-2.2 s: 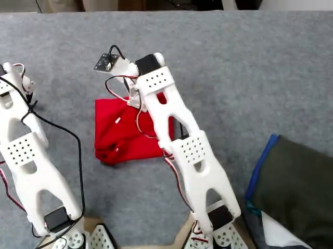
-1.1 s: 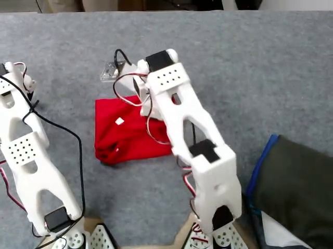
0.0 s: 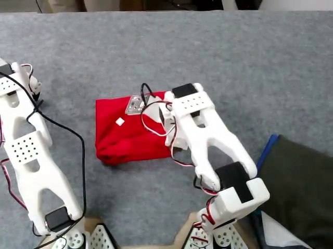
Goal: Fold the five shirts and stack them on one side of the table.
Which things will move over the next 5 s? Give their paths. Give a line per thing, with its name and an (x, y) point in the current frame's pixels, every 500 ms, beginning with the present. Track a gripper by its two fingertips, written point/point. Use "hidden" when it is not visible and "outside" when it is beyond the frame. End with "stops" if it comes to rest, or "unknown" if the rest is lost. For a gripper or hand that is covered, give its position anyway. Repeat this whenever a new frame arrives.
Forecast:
right gripper: (175, 149)/(180, 145) (176, 143)/(183, 136) (158, 120)/(168, 113) (150, 122)/(161, 114) (151, 124)/(160, 117) (154, 124)/(160, 119) (154, 120)/(161, 114) (153, 115)/(163, 108) (154, 120)/(164, 113) (155, 122)/(163, 116) (155, 119)/(162, 114)

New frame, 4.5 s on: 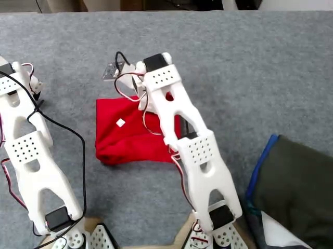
right gripper: (155, 122)/(163, 116) (155, 119)/(162, 114) (155, 116)/(160, 112) (154, 116)/(159, 112) (152, 118)/(157, 114) (152, 117)/(157, 113) (153, 117)/(158, 113) (156, 124)/(161, 120) (165, 138)/(169, 134) (174, 149)/(178, 145) (177, 154)/(182, 150)

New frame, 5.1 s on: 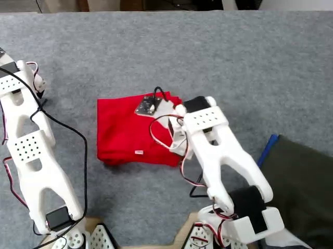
left gripper: (38, 109)/(34, 109) (62, 100)/(58, 100) (84, 96)/(79, 96) (94, 109)/(84, 109) (100, 114)/(86, 113) (102, 109)/(89, 108) (101, 107)/(92, 107) (96, 105)/(91, 105) (86, 102)/(82, 102) (93, 116)/(88, 116) (102, 143)/(97, 143)
right gripper: (177, 155)/(183, 150) (174, 141)/(184, 133) (170, 150)/(181, 140) (172, 157)/(183, 147) (175, 161)/(186, 150) (178, 157)/(189, 147) (178, 155)/(188, 145) (175, 159)/(185, 150) (178, 139)/(188, 130) (179, 118)/(190, 109) (178, 114)/(188, 106)

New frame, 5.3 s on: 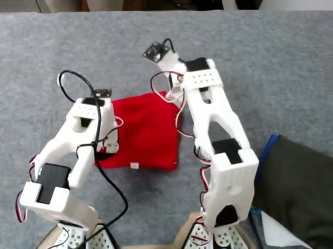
red shirt: (138, 132) (138, 132) (137, 131) (140, 126) (142, 124) (143, 125) (143, 126) (143, 126) (143, 125) stops
left gripper: (104, 160)/(99, 160) (104, 159)/(98, 159) (102, 159)/(97, 159) (100, 129)/(93, 129) (103, 110)/(95, 110) (103, 106)/(96, 106) (103, 104)/(96, 104) (107, 107)/(100, 107) (108, 107)/(102, 107) (101, 103)/(96, 103) (95, 99)/(90, 99)
right gripper: (177, 115)/(188, 106) (172, 120)/(182, 112) (173, 109)/(177, 106) (178, 101)/(182, 97) (180, 96)/(186, 91) (179, 93)/(188, 87) (178, 107)/(189, 99) (175, 137)/(186, 128) (175, 158)/(186, 148) (178, 161)/(190, 151) (182, 163)/(193, 155)

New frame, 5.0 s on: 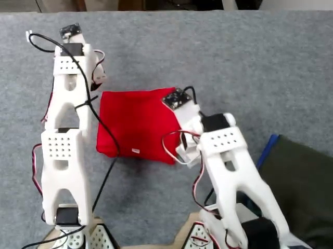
red shirt: (140, 125) (140, 125) (140, 125) (140, 120) (140, 115) (145, 111) (165, 107) (217, 116) (269, 139) (288, 161) (295, 171)
left gripper: (95, 99)/(90, 99) (81, 92)/(75, 92) (66, 85)/(61, 85) (66, 85)/(60, 85) (65, 85)/(60, 85) (65, 85)/(60, 85) (65, 85)/(59, 85) (65, 85)/(60, 85) (69, 85)/(64, 85) (73, 85)/(68, 85) (68, 85)/(62, 85)
right gripper: (182, 163)/(193, 155) (170, 155)/(186, 154) (159, 147)/(180, 154) (161, 141)/(176, 147) (163, 135)/(173, 141) (171, 127)/(176, 131) (190, 111)/(194, 115) (239, 111)/(243, 116) (293, 138)/(296, 143) (322, 176)/(323, 182) (328, 188)/(330, 196)

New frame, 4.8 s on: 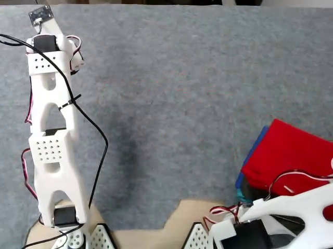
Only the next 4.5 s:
red shirt: (294, 170) (296, 172) (298, 174) (300, 175) stops
left gripper: (73, 86)/(68, 86) (59, 83)/(54, 83) (54, 101)/(48, 102) (61, 135)/(54, 137) (68, 155)/(62, 155) (75, 177)/(69, 177) (78, 185)/(72, 185) stops
right gripper: (329, 190)/(330, 197) (327, 185)/(330, 195) (303, 162)/(310, 172) (252, 135)/(261, 139) (217, 141)/(225, 141) (215, 167)/(222, 167) (215, 174)/(222, 174) stops

